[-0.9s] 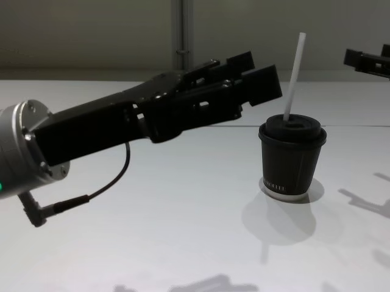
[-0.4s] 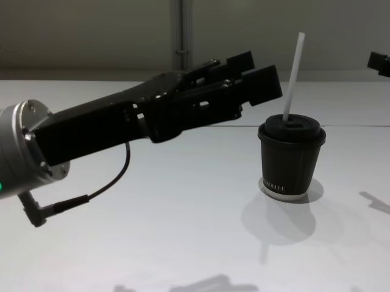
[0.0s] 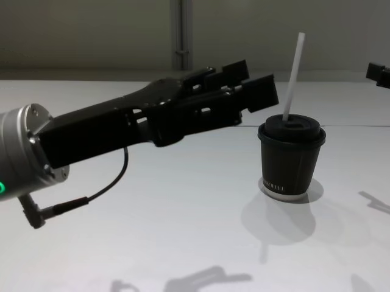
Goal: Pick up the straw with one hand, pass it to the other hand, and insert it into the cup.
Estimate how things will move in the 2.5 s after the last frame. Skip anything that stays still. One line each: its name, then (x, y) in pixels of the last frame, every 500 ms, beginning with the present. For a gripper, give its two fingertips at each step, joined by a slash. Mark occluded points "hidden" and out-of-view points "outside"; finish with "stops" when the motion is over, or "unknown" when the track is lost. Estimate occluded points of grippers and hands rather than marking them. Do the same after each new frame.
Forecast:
left gripper: (271, 91)/(243, 69) (250, 116)/(216, 96) (222, 131)/(184, 111) (190, 137)/(149, 116) (158, 142)/(115, 120) (124, 138)/(76, 115)
right gripper: (370, 71)/(389, 66) (372, 103)/(389, 97) (378, 124)/(389, 115) (379, 126)/(389, 116) stops

